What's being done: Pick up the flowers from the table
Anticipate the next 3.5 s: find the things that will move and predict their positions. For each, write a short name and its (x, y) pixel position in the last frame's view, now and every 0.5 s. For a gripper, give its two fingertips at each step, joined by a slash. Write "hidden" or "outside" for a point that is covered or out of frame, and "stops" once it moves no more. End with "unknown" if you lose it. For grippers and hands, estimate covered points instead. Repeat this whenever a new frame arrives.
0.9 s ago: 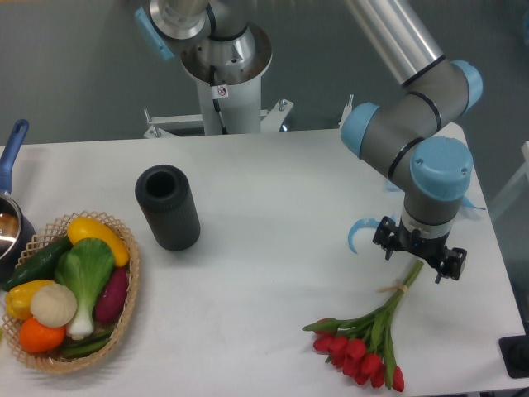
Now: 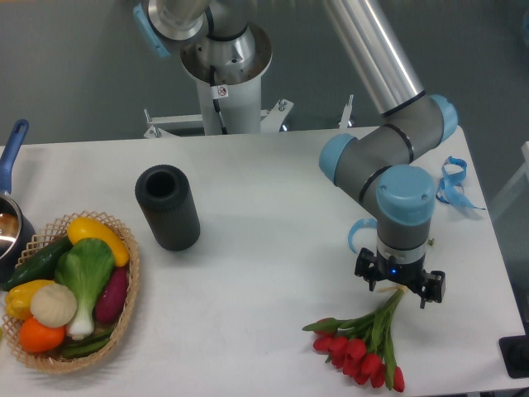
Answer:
bouquet of red tulips: (371, 332) (371, 332) (371, 332) (373, 335) (387, 330) (410, 317) (420, 303) (422, 294)
gripper: (421, 301)/(374, 286) (412, 308)/(369, 290) (416, 318)/(373, 298) (386, 315)/(386, 315) (397, 308)/(397, 308) (426, 293)/(425, 293) (438, 263)/(437, 263) unknown

